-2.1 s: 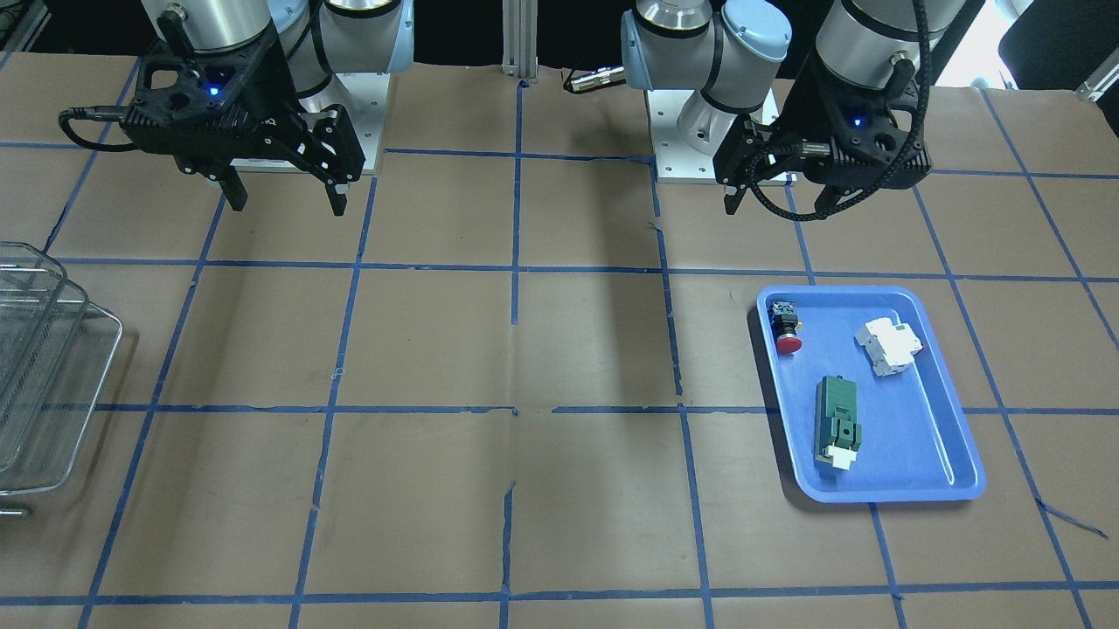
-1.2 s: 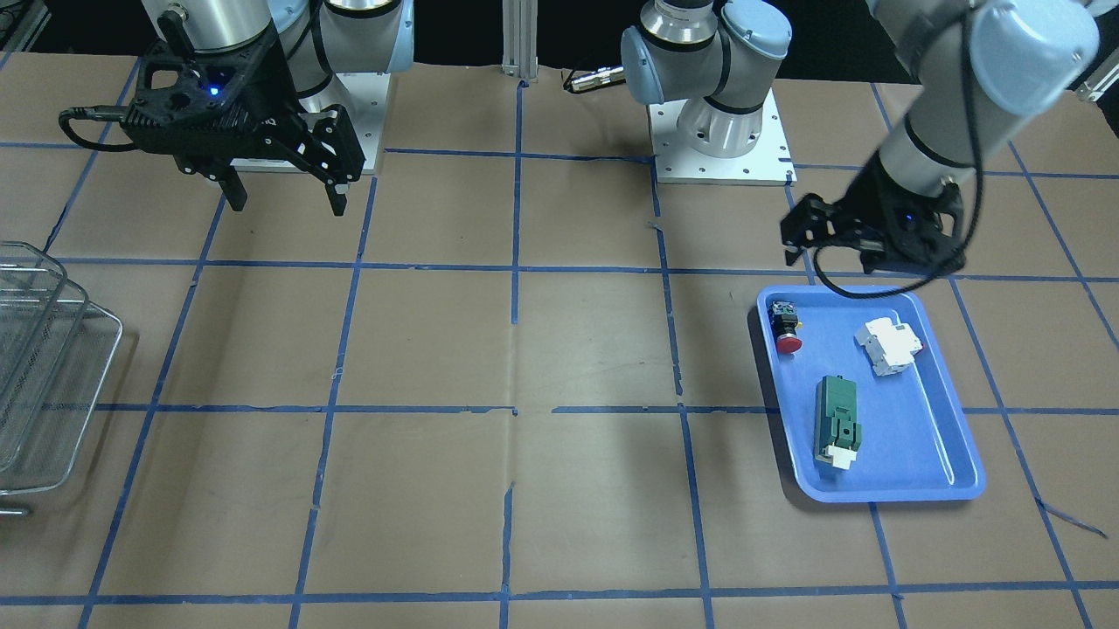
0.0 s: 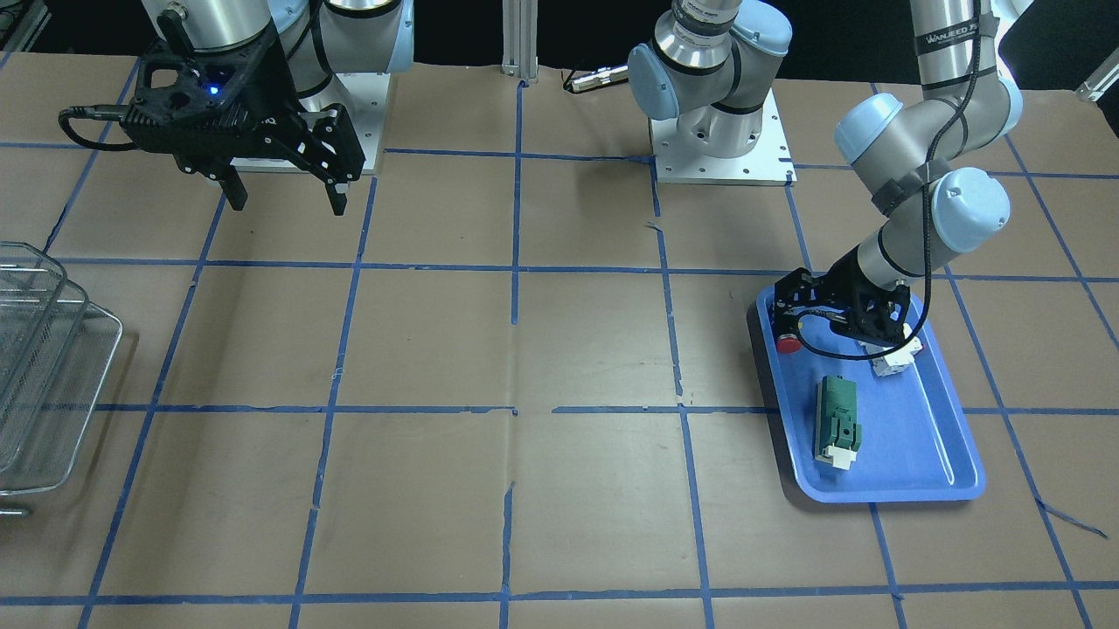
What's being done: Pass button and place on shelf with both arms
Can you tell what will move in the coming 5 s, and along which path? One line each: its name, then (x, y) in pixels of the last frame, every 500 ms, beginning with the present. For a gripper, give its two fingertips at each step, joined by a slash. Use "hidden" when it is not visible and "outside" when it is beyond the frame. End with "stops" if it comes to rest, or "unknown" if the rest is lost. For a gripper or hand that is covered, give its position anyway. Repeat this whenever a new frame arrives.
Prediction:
red-capped push button: (787, 327) (787, 327) (787, 327) (787, 327) (787, 327) (787, 327) (787, 327) (789, 324) (792, 320) (795, 317) (669, 269)
robot's left gripper: (827, 326)/(775, 312) (826, 328)/(774, 314) (824, 327)/(773, 317) (828, 326)/(777, 317) (828, 325)/(777, 319) (825, 325)/(775, 319) (820, 323)/(771, 317) (806, 323)/(780, 320) (816, 323)/(792, 320) (814, 315)/(787, 309) (703, 277)/(675, 260)

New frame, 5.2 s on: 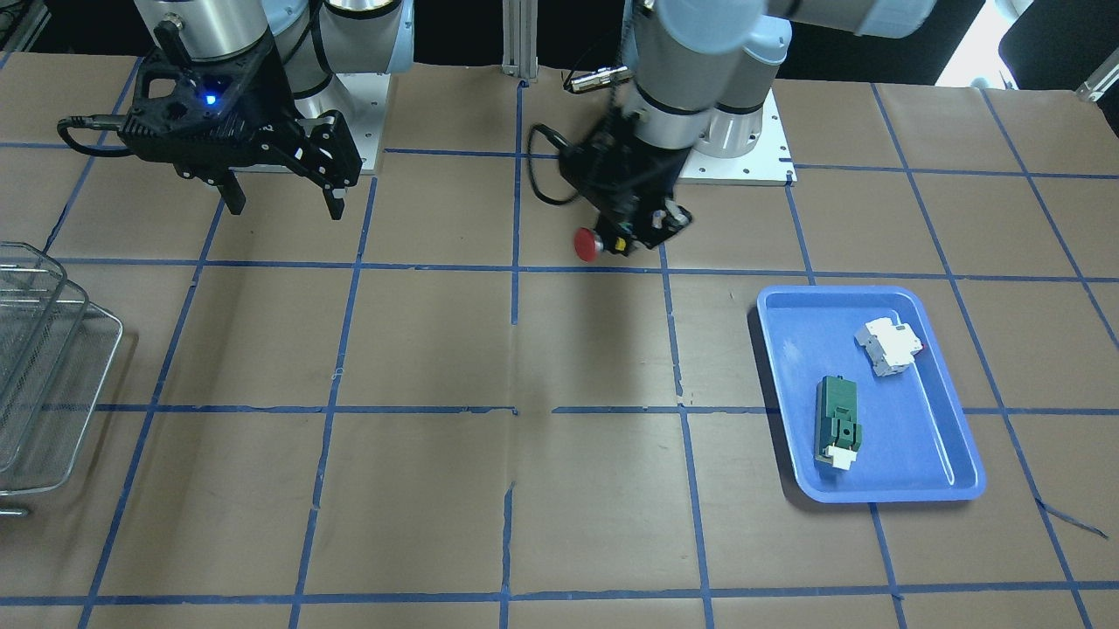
red-capped push button: (601, 243) (516, 203) (435, 167) (430, 176) (425, 185) (420, 194) (420, 194) (420, 194) (420, 195) (420, 196) (288, 214)
robot's left gripper: (624, 252)/(600, 230) (497, 205)/(486, 178) (442, 202)/(437, 174) (445, 225)/(437, 195) (444, 227)/(435, 198) (441, 226)/(432, 196) (441, 225)/(432, 195) (441, 226)/(433, 195) (441, 225)/(432, 195) (443, 230)/(423, 173) (504, 242)/(470, 178)
robot's right gripper: (335, 211)/(246, 207) (295, 223)/(207, 220) (208, 232)/(140, 231) (237, 197)/(194, 207) (328, 177)/(303, 212) (403, 156)/(374, 200) (420, 148)/(390, 195) (420, 156)/(395, 194) (420, 167)/(406, 187) (419, 167)/(405, 187) (365, 177)/(346, 197)

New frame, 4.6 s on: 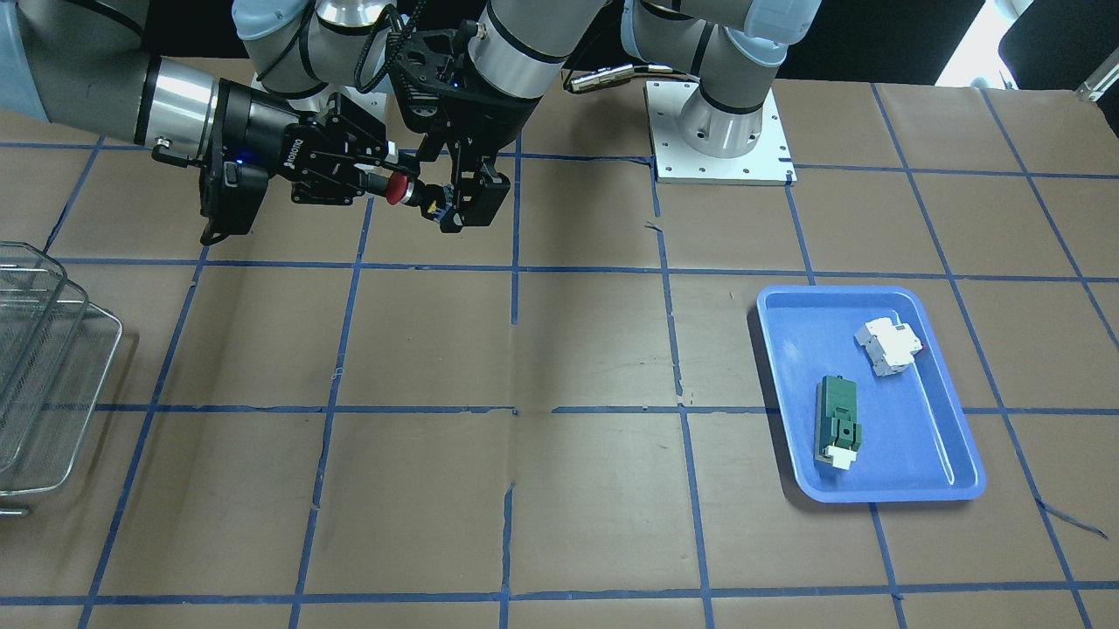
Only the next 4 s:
red-capped push button: (420, 196) (273, 217) (125, 238) (14, 253) hidden hidden hidden hidden hidden
robot's left gripper: (445, 230)/(424, 170) (518, 246)/(482, 182) (668, 255)/(604, 209) (755, 257)/(675, 232) (813, 260)/(729, 254) stops
robot's right gripper: (418, 167)/(404, 188) (353, 179)/(333, 199) (173, 211)/(138, 221) (1, 239)/outside outside outside outside (16, 237)/outside (244, 224)/(156, 230)

